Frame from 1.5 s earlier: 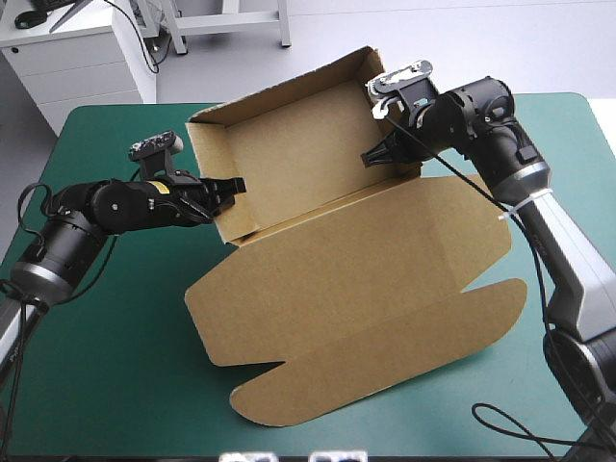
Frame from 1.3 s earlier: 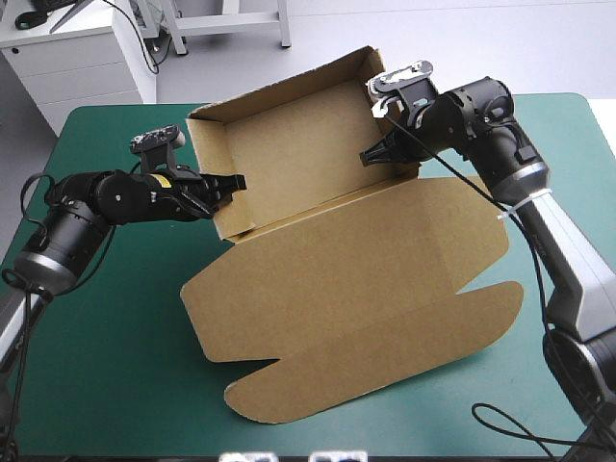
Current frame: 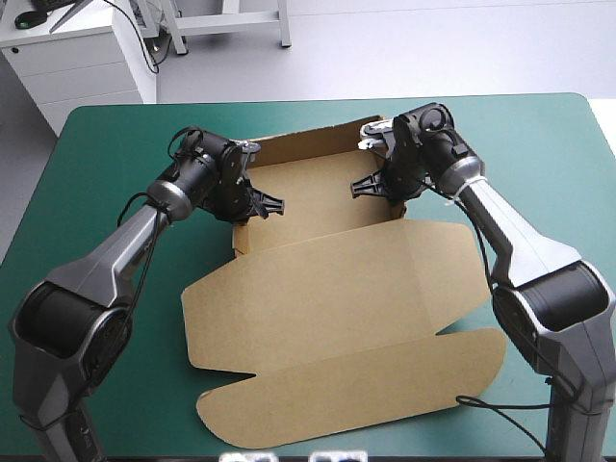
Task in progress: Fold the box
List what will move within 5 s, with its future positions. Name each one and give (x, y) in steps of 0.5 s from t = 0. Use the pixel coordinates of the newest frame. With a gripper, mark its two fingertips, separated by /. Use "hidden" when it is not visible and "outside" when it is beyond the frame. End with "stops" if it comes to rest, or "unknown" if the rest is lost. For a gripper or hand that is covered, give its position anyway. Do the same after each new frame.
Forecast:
brown cardboard box: (338, 291) (337, 296) (337, 296) (337, 294) (337, 291) (337, 289) (337, 289) (337, 289) (337, 289) (351, 277) (478, 177)
left gripper: (247, 217)/(241, 218) (249, 220)/(243, 221) (249, 219)/(242, 220) (246, 186)/(231, 182) (243, 153)/(219, 144) (238, 127)/(206, 112) (173, 270)/(172, 214) (155, 387)/(157, 316) (163, 421)/(163, 352) (167, 415)/(167, 344) (168, 413)/(167, 343)
right gripper: (389, 196)/(397, 194) (391, 204)/(398, 202) (390, 203)/(399, 201) (383, 184)/(402, 180) (377, 165)/(405, 158) (371, 148)/(408, 139) (377, 173)/(415, 162) (373, 202)/(409, 192) (376, 206)/(406, 196) (400, 191)/(408, 188) (528, 110)/(536, 109)

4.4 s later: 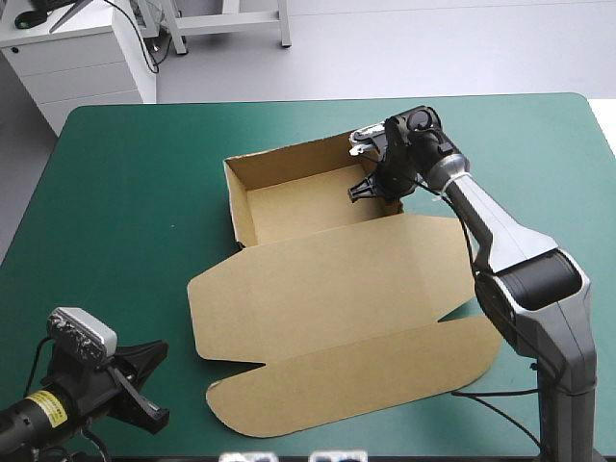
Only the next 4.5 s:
brown cardboard box: (338, 288) (472, 178) (515, 191) (526, 226) (522, 239) stops
left gripper: (167, 415)/(167, 345) (167, 413)/(167, 343) (168, 414)/(167, 344) (168, 416)/(167, 346) (167, 416)/(167, 346) (168, 410)/(167, 339) (168, 399)/(163, 326) (164, 397)/(152, 320) (161, 415)/(150, 335) (159, 426)/(148, 344)
right gripper: (387, 200)/(395, 197) (520, 111)/(529, 109) (588, 127)/(591, 127) (606, 168)/(613, 168) (590, 145)/(614, 144) (509, 120)/(534, 101) (456, 234)/(465, 204) (467, 319)/(486, 268) (470, 358)/(493, 299) (472, 381)/(498, 319)

